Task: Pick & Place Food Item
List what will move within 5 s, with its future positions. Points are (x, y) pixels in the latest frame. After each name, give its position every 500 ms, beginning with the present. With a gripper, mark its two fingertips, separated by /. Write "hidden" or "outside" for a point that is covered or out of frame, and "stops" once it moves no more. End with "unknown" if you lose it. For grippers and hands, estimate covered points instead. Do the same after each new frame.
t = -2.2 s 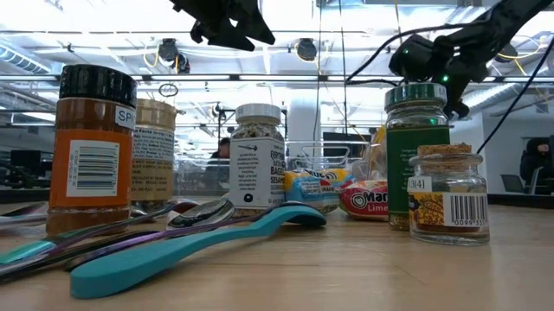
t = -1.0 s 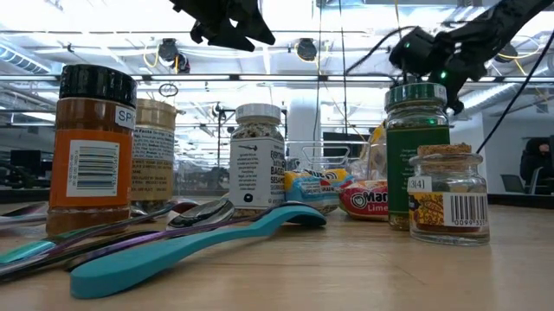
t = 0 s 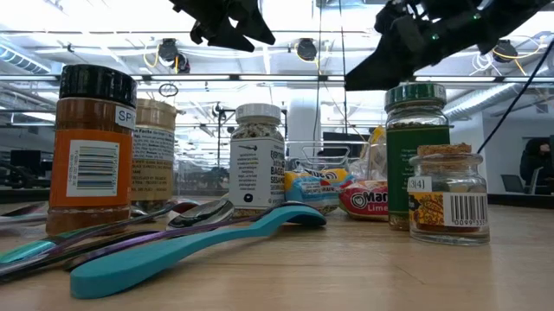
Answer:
white-lidded bagel seasoning jar: (257, 162) (257, 162) (257, 162) (257, 162) (236, 161) (219, 160) (208, 159) (214, 170) (225, 191) (225, 191) (218, 193)
iridescent metal spoon: (94, 232) (94, 232) (94, 232) (94, 232) (90, 232) (85, 232) stops
robot's left gripper: (253, 49)/(273, 41) (259, 50)/(277, 39) (278, 87)/(285, 66) (303, 117)/(308, 97) (291, 148)/(298, 133) (273, 162)/(275, 156) (290, 162)/(285, 160) (292, 156)/(294, 158) (296, 145)/(295, 143) (298, 145)/(293, 144) (301, 165)/(299, 167)
robot's right gripper: (346, 79)/(346, 87) (348, 92)/(339, 97) (343, 84)/(335, 89) stops

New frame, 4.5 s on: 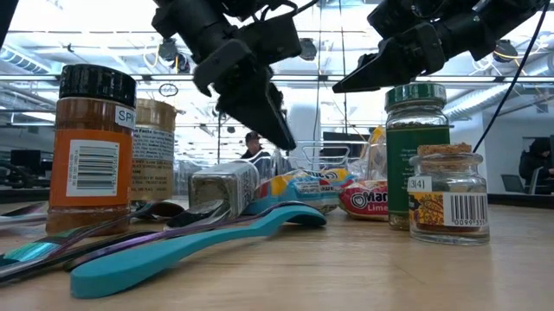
blue ramen packet: (297, 191) (297, 183) (297, 174) (297, 157) (300, 105) (301, 75) (304, 79) (331, 87) (379, 95) (402, 129) (403, 155)
white-lidded bagel seasoning jar: (225, 191) (218, 193) (211, 195) (206, 197) stops
robot's left gripper: (298, 145)/(293, 144) (301, 165)/(299, 167) (298, 179)/(296, 181) (303, 124)/(303, 123) (307, 53)/(307, 51) (307, 54)/(307, 54) (307, 56)/(307, 54) (291, 52)/(300, 52) stops
robot's right gripper: (343, 84)/(335, 89) (342, 84)/(335, 89) (342, 84)/(335, 89) (341, 85)/(336, 88) (368, 68)/(358, 74) (357, 64)/(339, 64) (346, 71)/(345, 71) (363, 53)/(363, 53) (391, 59)/(391, 59) (393, 96)/(393, 96) (395, 131)/(395, 131)

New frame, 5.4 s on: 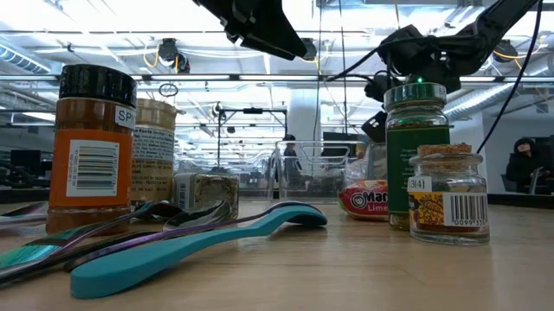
yellow ramen packet: (384, 168) (384, 167) (384, 166) (388, 163) (388, 163) (388, 163) (385, 161) (381, 156) (379, 162) stops
robot's left gripper: (294, 56)/(304, 52) (294, 56)/(304, 52) (295, 58)/(305, 53) (293, 65)/(303, 60) stops
robot's right gripper: (381, 133)/(381, 133) (370, 133)/(381, 127) (367, 124)/(383, 115) (379, 136)/(392, 134) (401, 152)/(415, 148) (413, 159)/(422, 158) (404, 151)/(405, 151) (375, 114)/(375, 113) (377, 132)/(377, 132) (375, 131)/(377, 128) (366, 99)/(377, 94)

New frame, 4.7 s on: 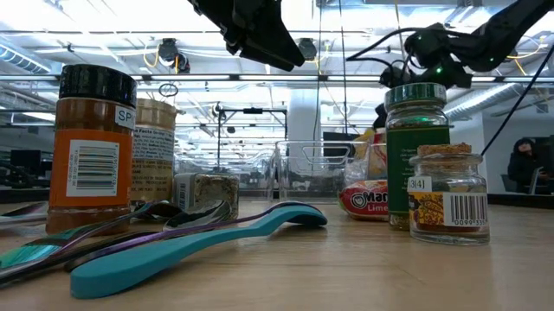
red lime ramen packet: (391, 200) (391, 200) (391, 200) (392, 200) (393, 200) (394, 198) (393, 198) (393, 199) (395, 198) (390, 182) (383, 87)
robot's right gripper: (376, 124)/(384, 119) (357, 83)/(363, 81) (409, 128)/(391, 129) (424, 181)/(404, 179) (428, 186)/(413, 185) (418, 172)/(414, 171) (411, 143)/(406, 144) (412, 176)/(397, 175) (406, 178)/(404, 178) (392, 149)/(392, 149) (382, 69)/(382, 69)

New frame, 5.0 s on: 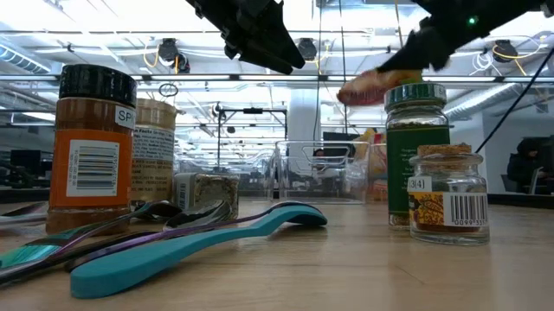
red lime ramen packet: (383, 87) (398, 140) (403, 159) (401, 163) (399, 167) stops
robot's left gripper: (291, 70)/(302, 64) (291, 70)/(302, 64) (291, 70)/(302, 64) (291, 70)/(302, 64) (293, 69)/(304, 62) (296, 68)/(306, 58) (255, 8)/outside (192, 21)/(194, 5) (171, 39)/(171, 25) stops
robot's right gripper: (382, 69)/(382, 69) (408, 105)/(408, 105) (404, 122)/(404, 122) (391, 133)/(401, 129) (374, 121)/(381, 124) (382, 67)/(378, 79) (387, 61)/(380, 72) (394, 45)/(386, 56) (425, 42)/(420, 52) (424, 30)/(421, 43) (419, 38)/(417, 50)

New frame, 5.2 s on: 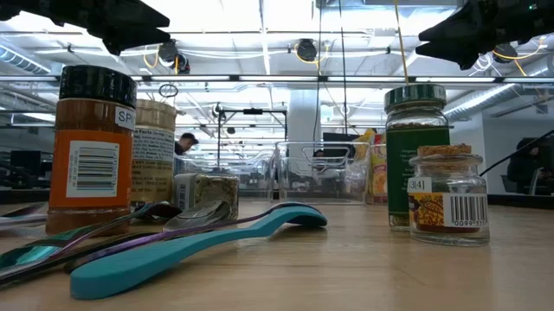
robot's left gripper: (172, 36)/(172, 21) (172, 36)/(172, 21) (172, 36)/(172, 21) (172, 36)/(172, 21) (172, 36)/(172, 21) (172, 36)/(172, 21) (172, 36)/(172, 21) (172, 36)/(172, 21) (172, 36)/(172, 21) (172, 36)/(172, 21) (171, 21)/outside
robot's right gripper: (419, 38)/(417, 51) (419, 37)/(417, 50) (419, 37)/(417, 50) (419, 37)/(417, 50) (419, 38)/(417, 50) (419, 26)/(414, 40) outside outside/(443, 1) outside/(540, 64) outside outside

